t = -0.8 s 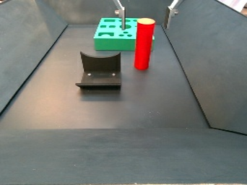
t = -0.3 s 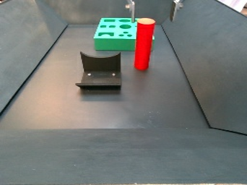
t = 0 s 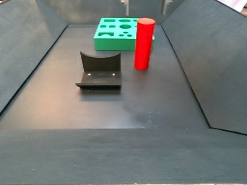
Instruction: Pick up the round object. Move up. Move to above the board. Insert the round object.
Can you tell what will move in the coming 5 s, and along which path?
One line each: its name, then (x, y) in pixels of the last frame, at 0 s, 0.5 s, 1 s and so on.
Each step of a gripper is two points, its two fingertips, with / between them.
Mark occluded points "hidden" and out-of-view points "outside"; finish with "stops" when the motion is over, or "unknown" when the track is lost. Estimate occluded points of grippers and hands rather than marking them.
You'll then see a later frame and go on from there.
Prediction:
red cylinder: (144, 44) (144, 44) (144, 44) (144, 44) (145, 43) (147, 42) (148, 34) (147, 21) (145, 8) (142, 2) hidden
gripper: (130, 15)/(161, 15) (129, 19)/(158, 19) (130, 30)/(158, 29) (131, 33)/(158, 32) (140, 33)/(152, 33) (141, 31)/(153, 31) (143, 21)/(155, 21) (141, 1)/(155, 1) outside outside outside

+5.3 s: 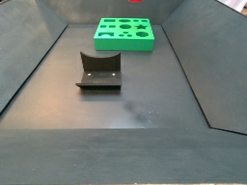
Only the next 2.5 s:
red cylinder: (135, 0) (128, 2) (127, 6) (127, 8) (125, 9) (126, 13)
gripper: outside outside outside outside outside (122, 2)/(130, 3)

